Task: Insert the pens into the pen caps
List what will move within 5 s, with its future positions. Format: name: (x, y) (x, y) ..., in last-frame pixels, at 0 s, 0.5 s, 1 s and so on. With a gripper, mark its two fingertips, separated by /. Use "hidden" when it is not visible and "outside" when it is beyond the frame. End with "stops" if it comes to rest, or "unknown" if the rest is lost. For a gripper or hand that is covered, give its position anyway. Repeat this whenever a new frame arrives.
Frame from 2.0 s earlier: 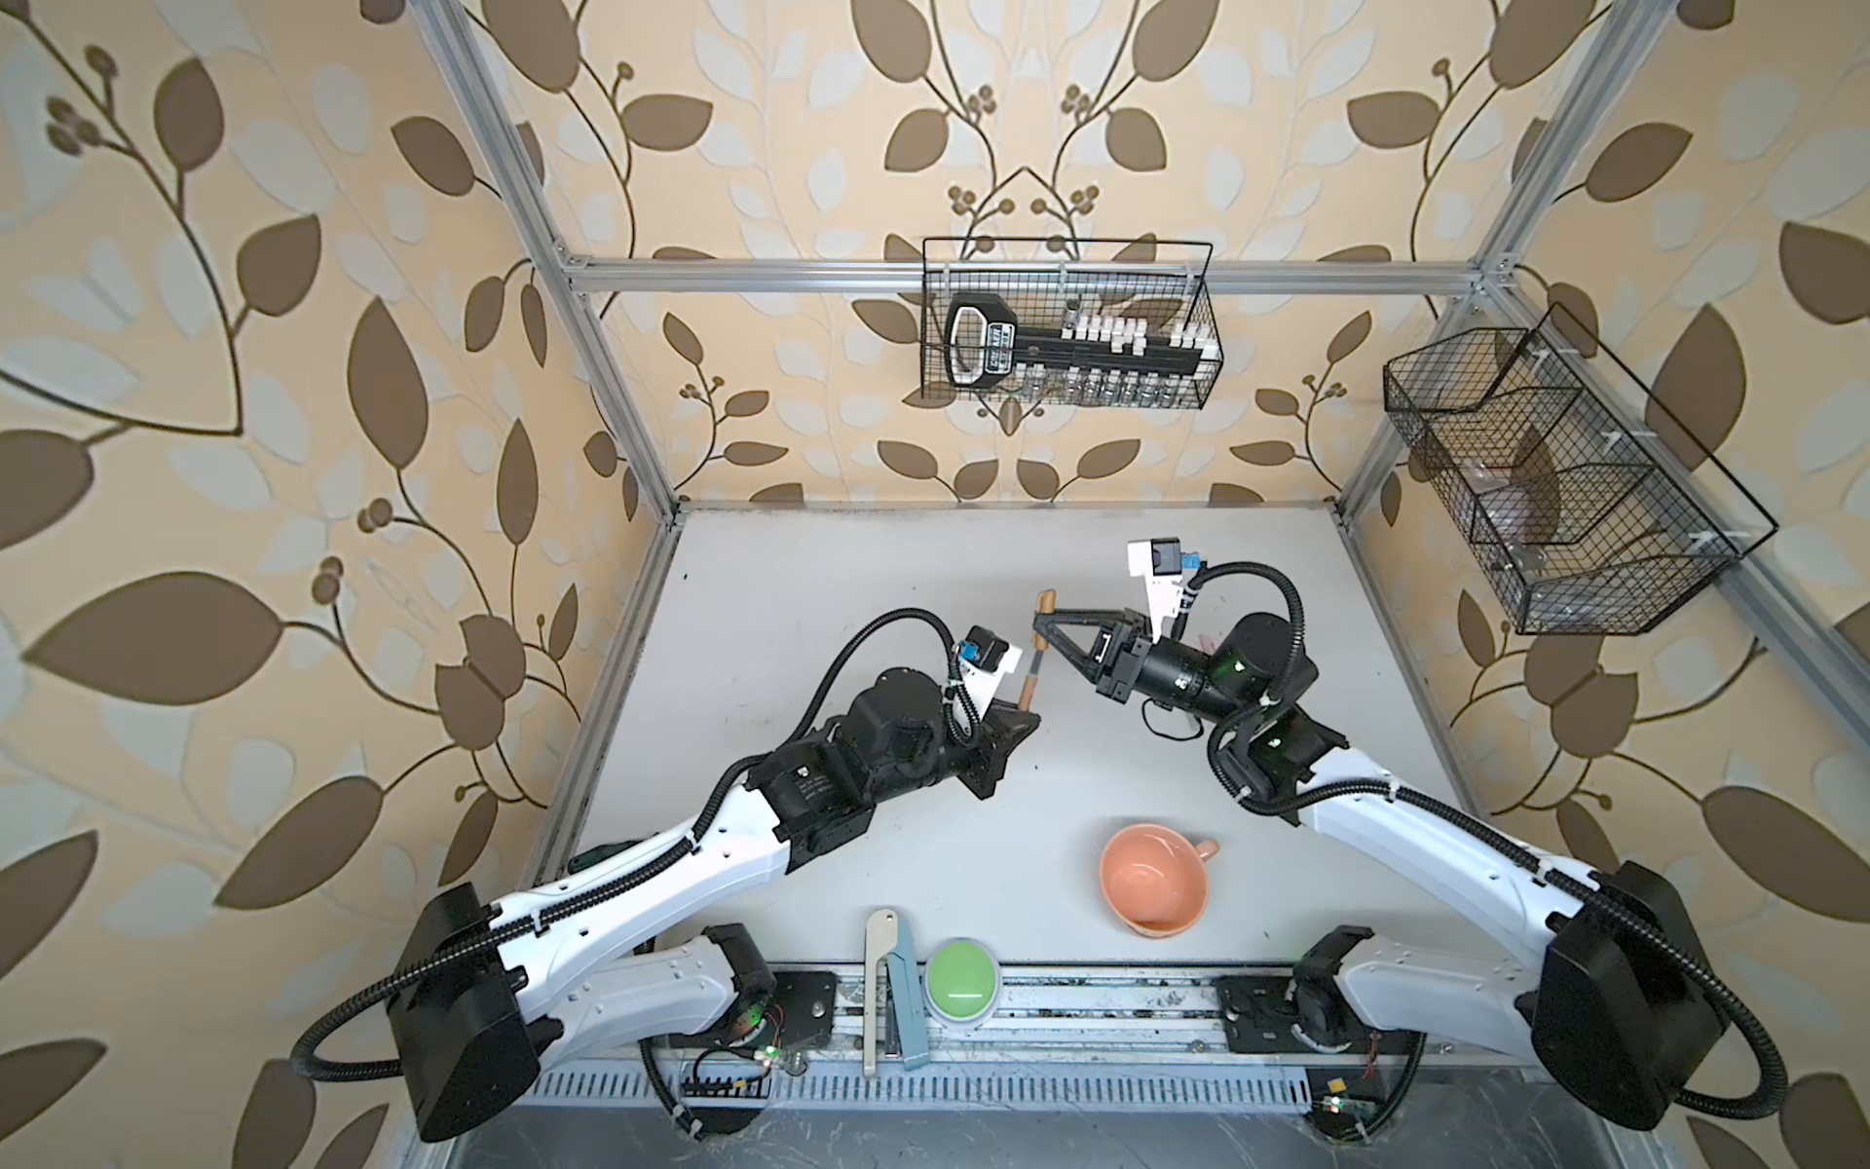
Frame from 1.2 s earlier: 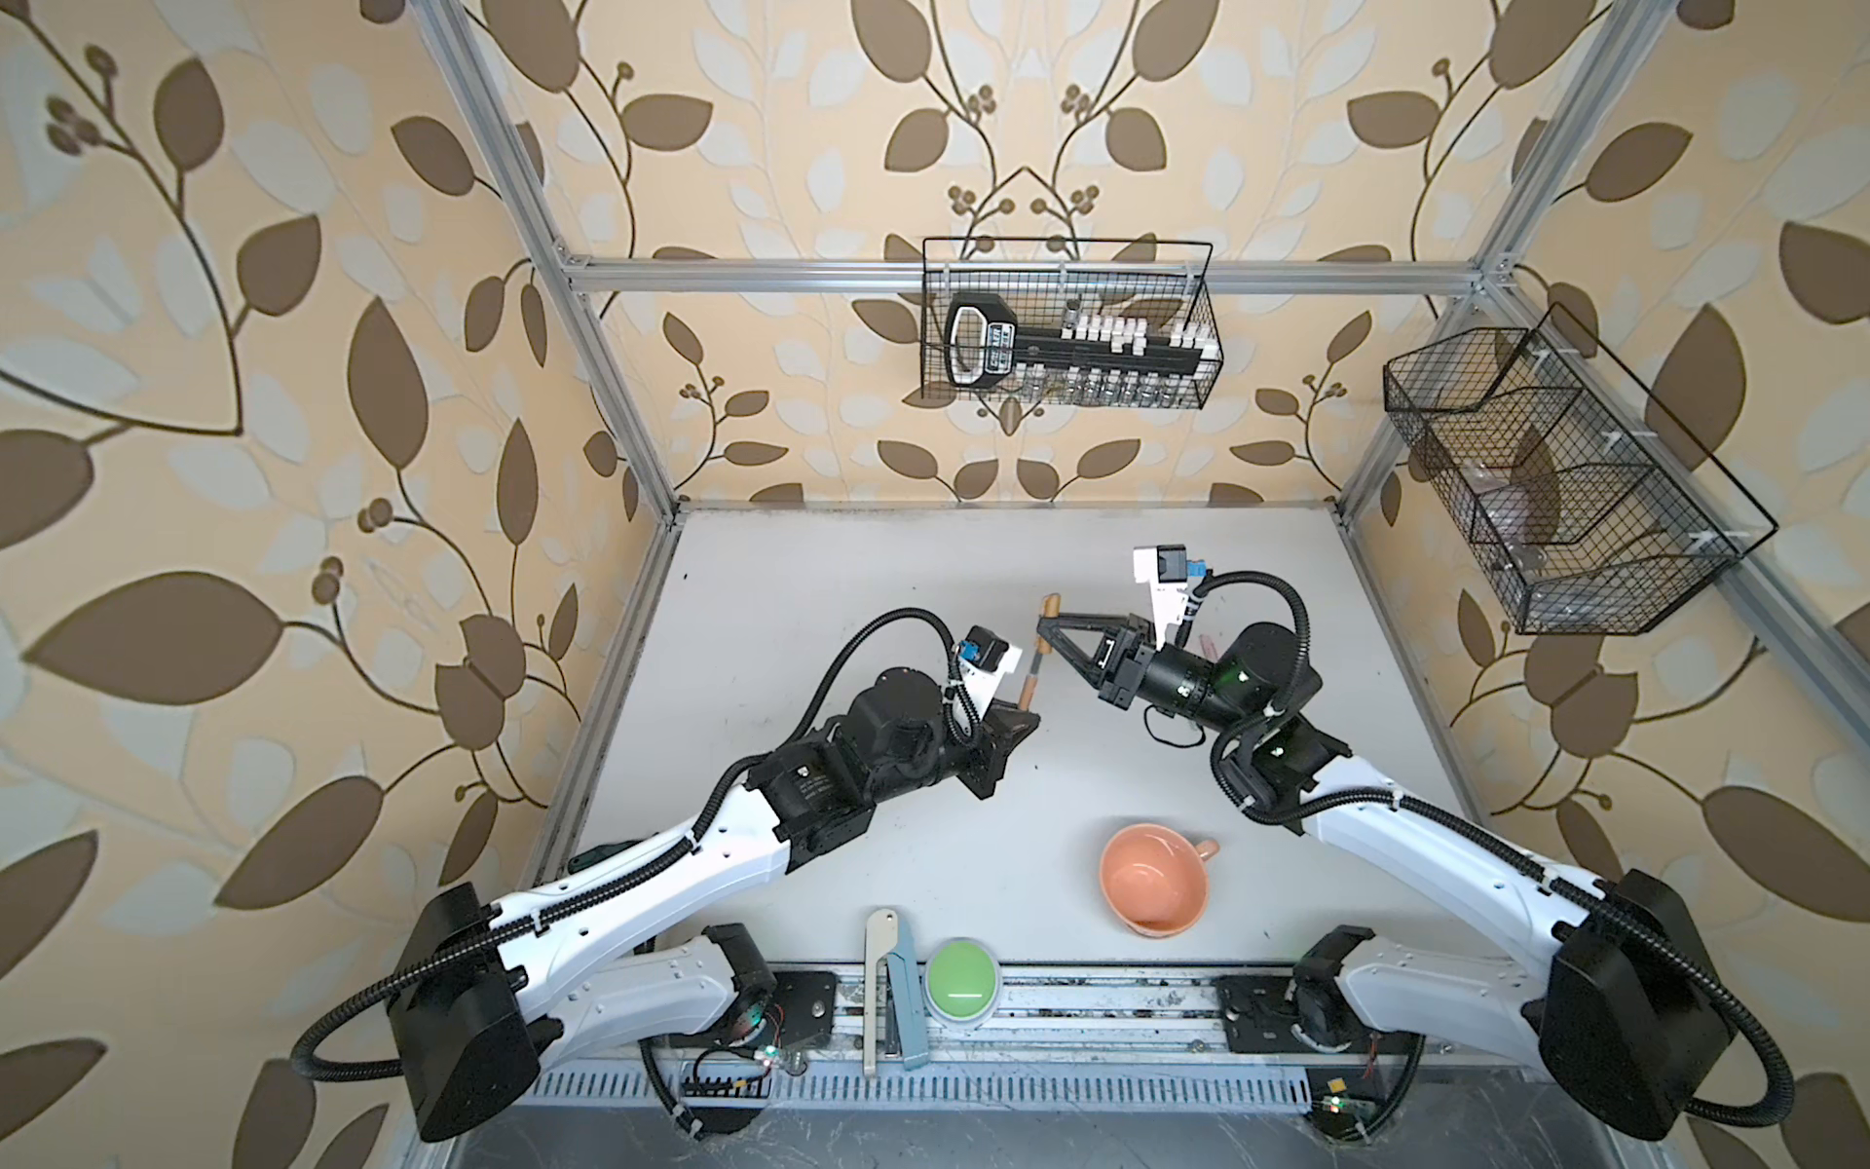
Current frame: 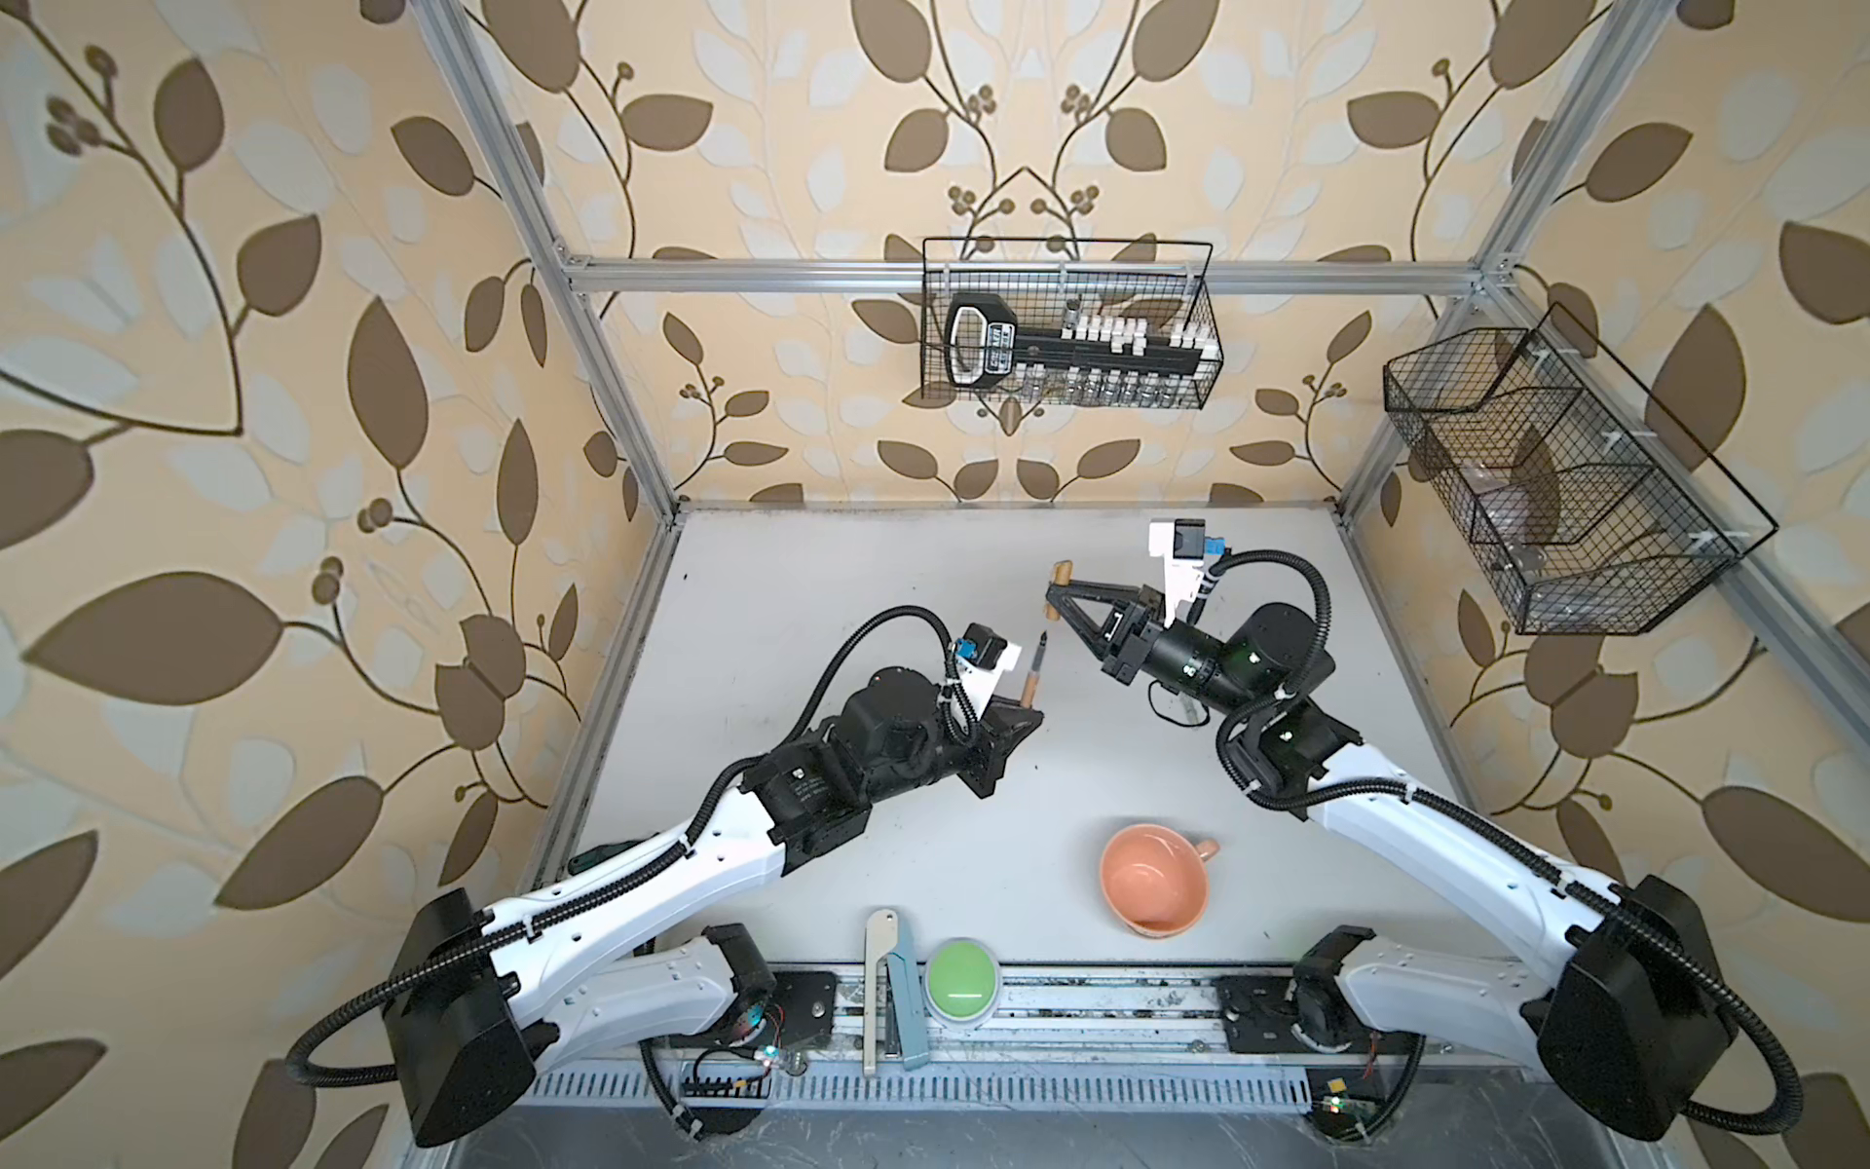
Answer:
orange pen cap: (1058, 587) (1048, 600) (1046, 609) (1046, 618) (1045, 621) (1043, 622) (1043, 622) (1041, 629) stops
robot's right gripper: (1050, 591)/(1052, 588) (1038, 607)/(1039, 605) (1039, 616)/(1041, 613) (1036, 626)/(1038, 624) (1036, 633)/(1037, 631) (1032, 663)/(1046, 647) (1042, 622)/(1053, 605) (1031, 612)/(1037, 603) (1029, 615)/(1031, 613) stops

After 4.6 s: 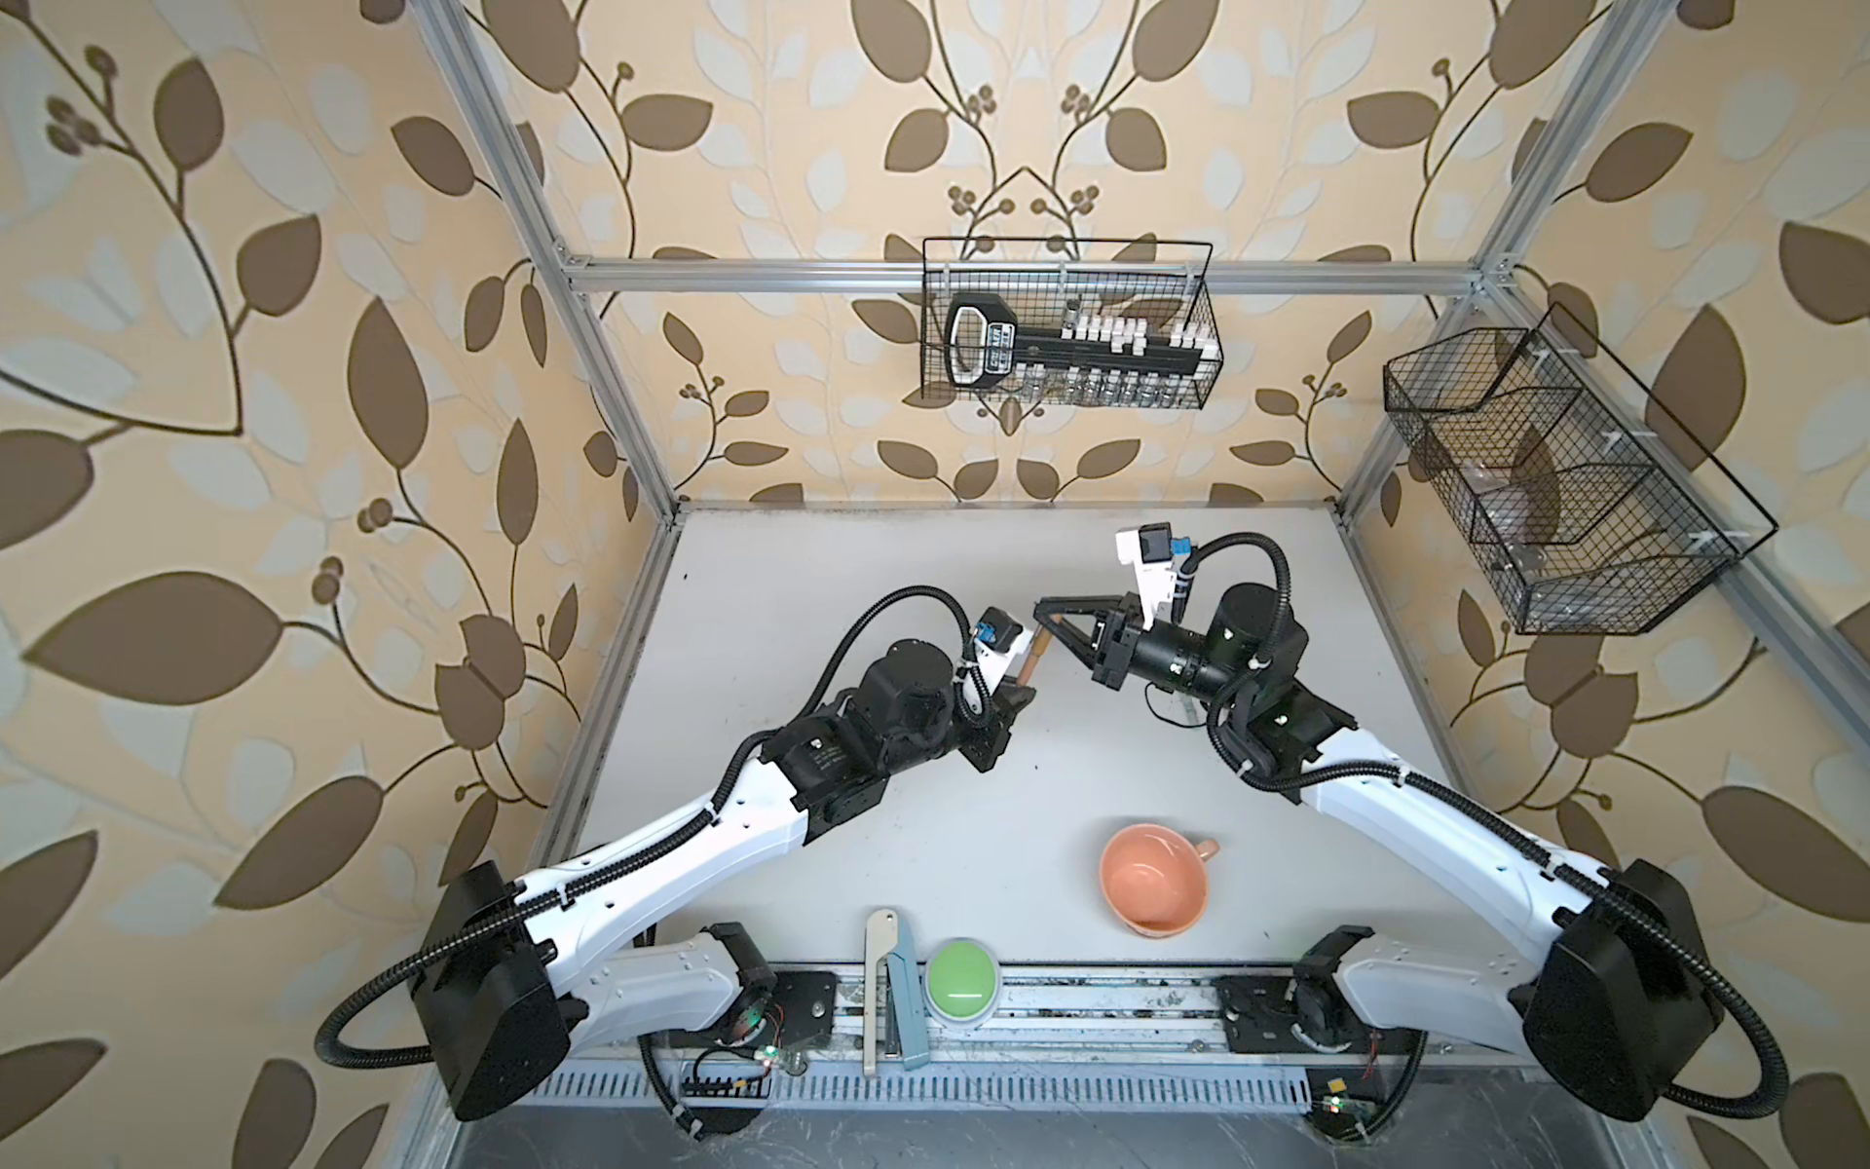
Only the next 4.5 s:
orange pen: (1028, 663) (1027, 666) (1026, 669) (1046, 652) (1093, 663) (1134, 704) (1126, 712) stops
orange pen cap: (1043, 634) (1042, 640) (1040, 645) (1058, 625) (1099, 625) (1131, 672) (1113, 677) (1100, 680) stops
robot's left gripper: (1022, 681)/(1028, 686) (1019, 682)/(1024, 687) (1010, 685)/(1015, 690) (1032, 675)/(1041, 682) (897, 660)/(968, 666) (795, 684)/(875, 674) (752, 693)/(834, 675) (692, 699)/(770, 670) (683, 719)/(756, 692) (714, 701)/(784, 682)
robot's right gripper: (1035, 615)/(1037, 612) (1034, 621)/(1037, 620) (1030, 634)/(1033, 632) (1055, 604)/(1058, 602) (1088, 595)/(1092, 595) (1118, 652)/(1123, 652) (1119, 658)/(1131, 658) (1140, 622)/(1170, 621) (1242, 701)/(1292, 708) (1226, 683)/(1302, 690)

